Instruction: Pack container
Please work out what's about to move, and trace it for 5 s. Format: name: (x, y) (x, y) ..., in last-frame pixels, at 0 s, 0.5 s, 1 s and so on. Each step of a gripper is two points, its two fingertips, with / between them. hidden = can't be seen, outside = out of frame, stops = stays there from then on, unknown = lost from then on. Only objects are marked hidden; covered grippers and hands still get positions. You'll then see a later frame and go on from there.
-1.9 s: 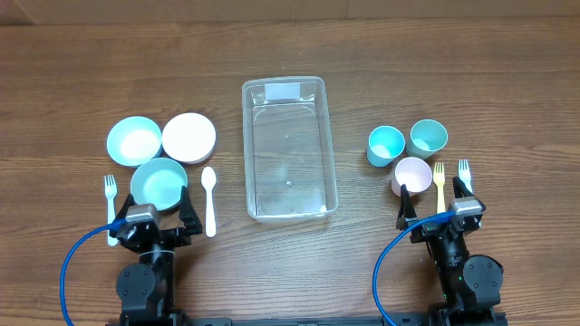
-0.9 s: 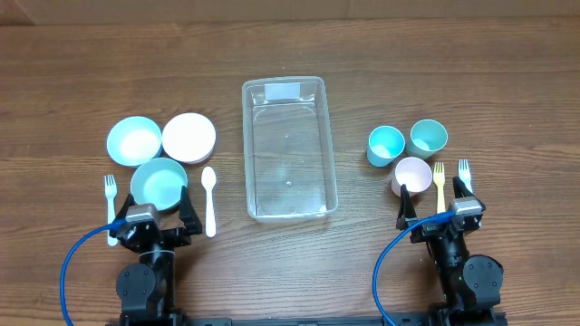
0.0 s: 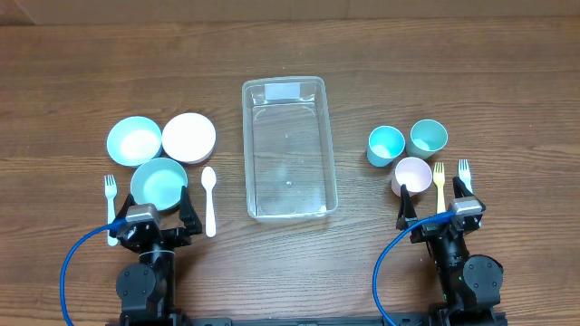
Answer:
robot's right gripper: (403, 187)/(452, 180) (403, 187)/(452, 180) (403, 187)/(452, 180) (403, 187)/(452, 180) (403, 187)/(452, 180) (405, 187)/(453, 180) (416, 179)/(467, 175) (424, 119)/(481, 120) (404, 148)/(453, 151) (428, 153)/(474, 169) (418, 172)/(441, 181)

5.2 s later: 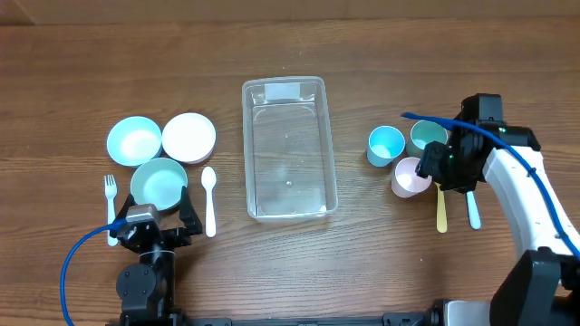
pink cup: (411, 177) (411, 177) (376, 176) (340, 175) (309, 175) (296, 178) (297, 185) (298, 189) stops
robot's right gripper: (416, 171)/(438, 179) (420, 182)/(426, 184) (423, 192)/(424, 192) (396, 171)/(397, 171) (325, 174)/(325, 174) (316, 173)/(316, 173) (315, 181)/(315, 181) (318, 185)/(318, 185) (313, 186)/(318, 185) (310, 184)/(323, 179) (400, 128)/(414, 131)

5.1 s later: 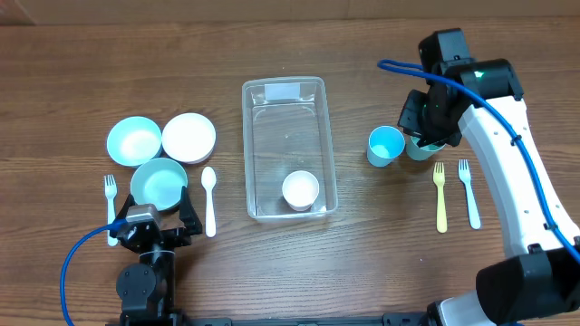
blue cup: (385, 146) (385, 145) (383, 145) (380, 141) (361, 146) (317, 174) (299, 188) stops
robot's right gripper: (410, 129)/(421, 133) (392, 155)/(399, 159) (390, 155)/(396, 159) (393, 157)/(393, 157) (405, 125)/(405, 125) (330, 176)/(330, 176) (317, 180)/(319, 179) (328, 171)/(361, 164) (440, 126)/(470, 140) (427, 148)/(444, 156) (434, 153)/(434, 153)

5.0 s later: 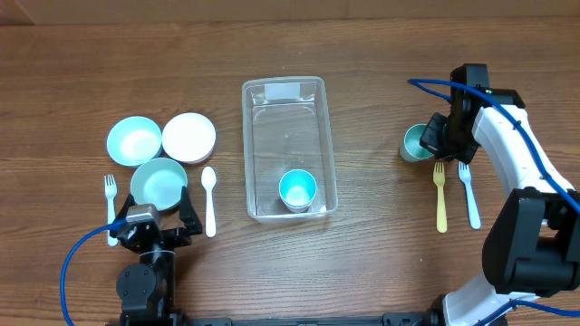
green cup: (420, 143) (404, 135) (343, 159) (308, 181) (302, 183) (298, 187) stops
robot's left gripper: (134, 197)/(183, 188) (134, 197)/(183, 188) (134, 197)/(183, 188) (134, 197)/(183, 188) (134, 197)/(183, 188) (134, 197)/(183, 188) (134, 197)/(183, 188) (129, 198)/(182, 192) (140, 194)/(192, 188) (173, 184)/(199, 181) (176, 171)/(196, 170)
robot's right gripper: (434, 153)/(434, 153) (449, 122)/(449, 122) (356, 164)/(356, 164) (327, 177)/(327, 177) (320, 177)/(320, 177) (306, 184)/(338, 175) (408, 130)/(458, 145) (414, 131)/(464, 147) stops

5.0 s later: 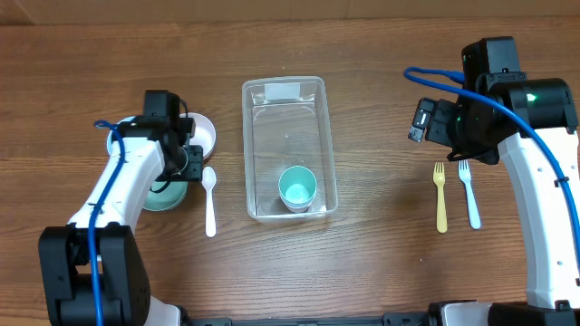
green bowl: (159, 184) (159, 184) (159, 183) (161, 178) hidden hidden (282, 121) (291, 132) stops
robot's left gripper: (176, 171)/(196, 170) (175, 169)/(200, 170) (185, 177)/(193, 178) (188, 181)/(188, 181) (185, 174)/(185, 174) (281, 118)/(281, 118) (292, 129)/(292, 129) (291, 129)/(292, 130) (180, 98)/(231, 98) (179, 139)/(199, 127) (170, 162)/(192, 139)

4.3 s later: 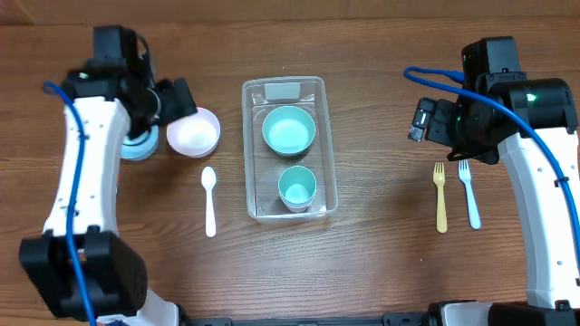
pinkish white bowl: (193, 132) (193, 132) (193, 132) (195, 126) (203, 96) (287, 108) (288, 132) stops
robot's left gripper: (154, 124)/(193, 106) (171, 155)/(194, 135) (175, 159)/(188, 143) (184, 152)/(186, 150) (182, 114)/(182, 114) (255, 94)/(256, 94) (261, 102)/(262, 102) (121, 126)/(148, 118) (139, 144)/(164, 140) (86, 161)/(109, 145) (105, 155)/(124, 142)

